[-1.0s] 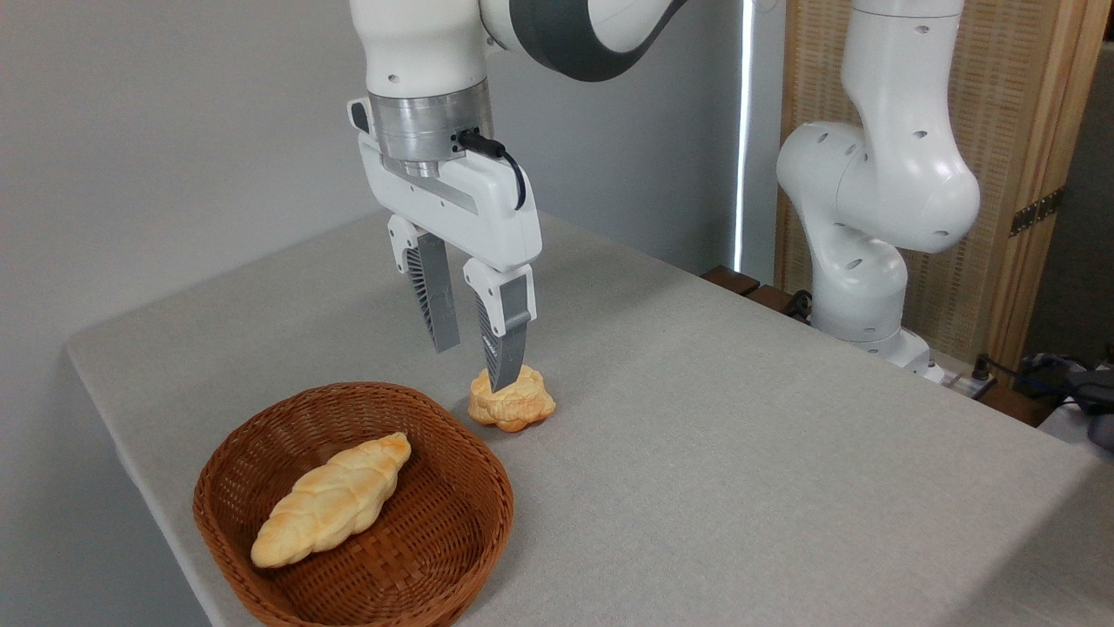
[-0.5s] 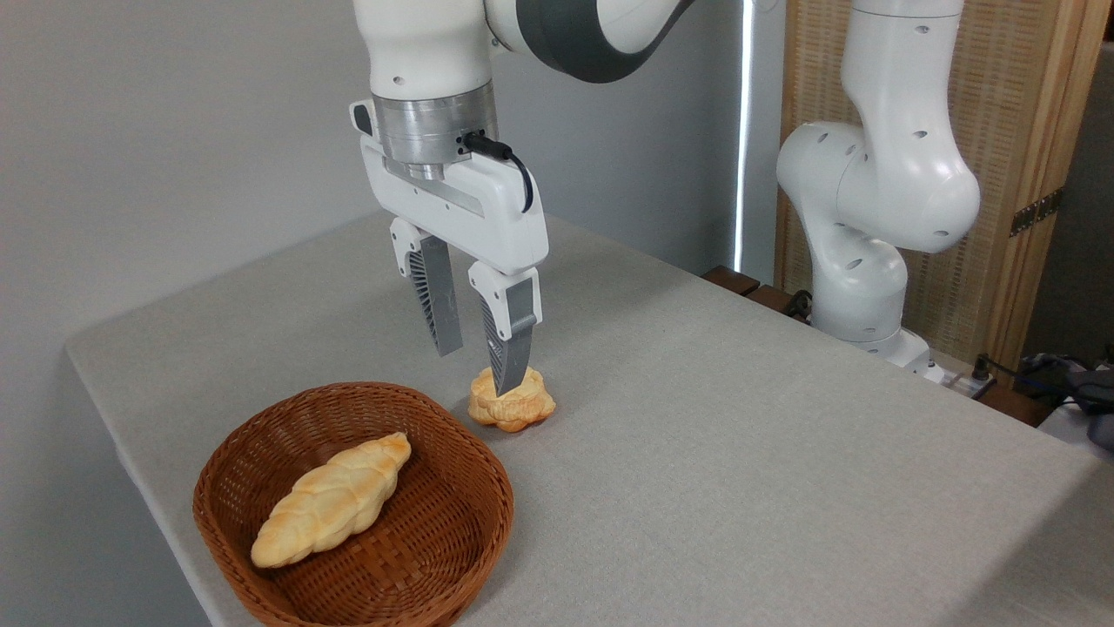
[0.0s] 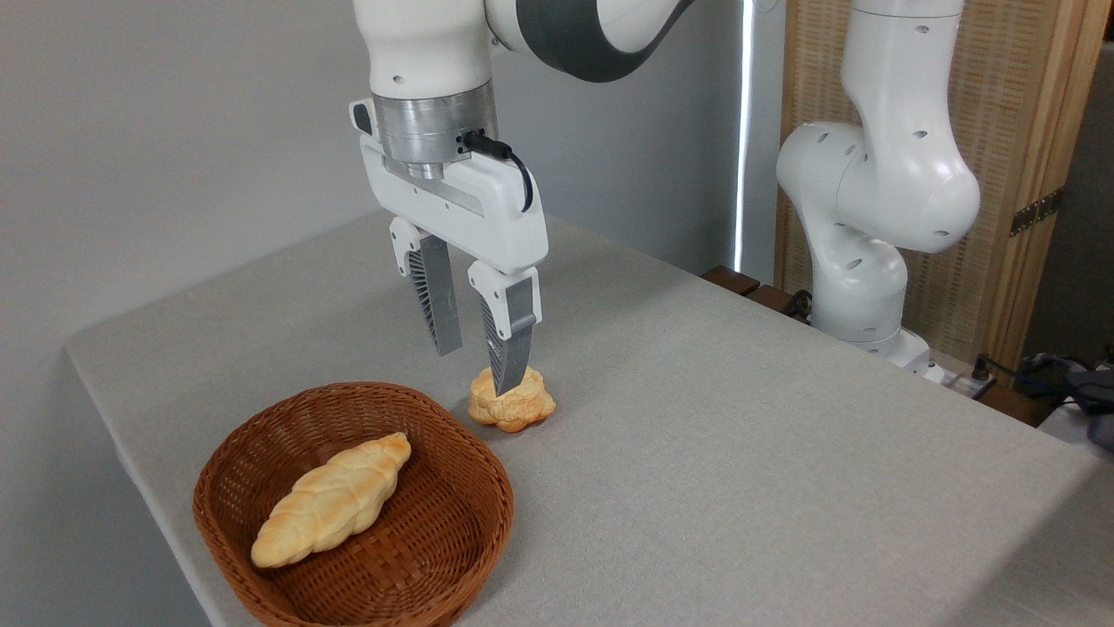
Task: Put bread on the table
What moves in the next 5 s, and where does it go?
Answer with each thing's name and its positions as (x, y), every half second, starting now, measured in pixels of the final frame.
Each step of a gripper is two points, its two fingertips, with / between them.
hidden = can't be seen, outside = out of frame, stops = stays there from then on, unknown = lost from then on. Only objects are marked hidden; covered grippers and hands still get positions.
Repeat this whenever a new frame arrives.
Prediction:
long braided bread loaf: (332, 500) (332, 500) (332, 500) (332, 500) (332, 501) (330, 502) (334, 484) (343, 454) (434, 406) (550, 381) (573, 399)
robot gripper: (449, 352)/(507, 394) (409, 369)/(461, 415) (369, 409)/(422, 457) (329, 449)/(383, 500) (314, 471)/(366, 523) (317, 477)/(362, 524) (325, 458)/(366, 501) (335, 427)/(374, 464) (426, 378)/(463, 414) (540, 359)/(576, 392) (563, 381)/(596, 413)

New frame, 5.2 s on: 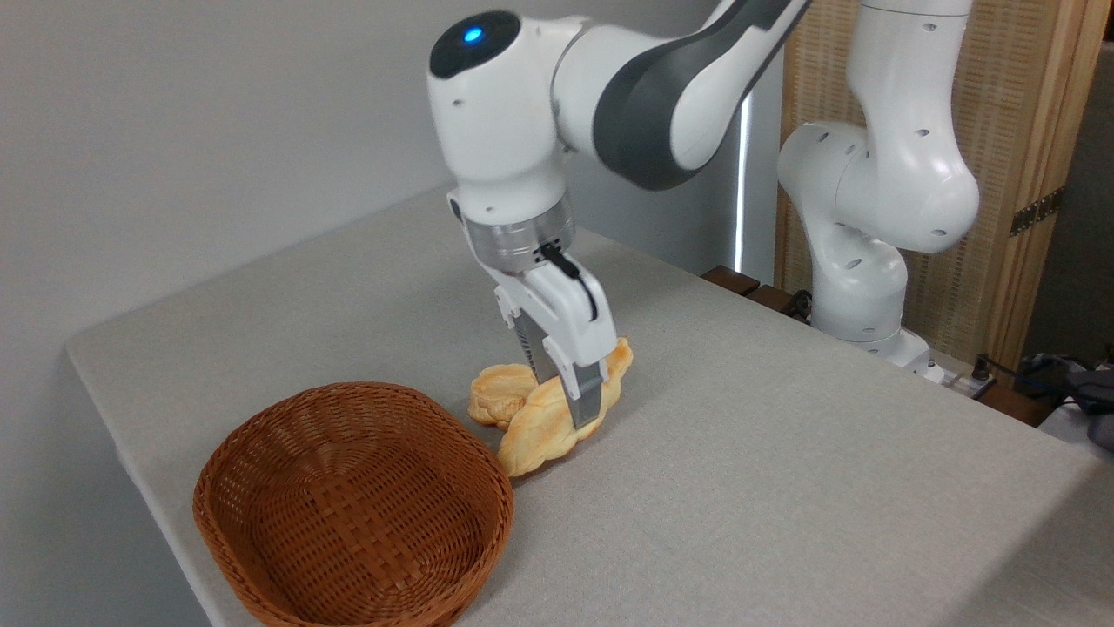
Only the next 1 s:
robot gripper: (554, 394)/(585, 427) (521, 382)/(560, 423) (501, 374)/(545, 421)

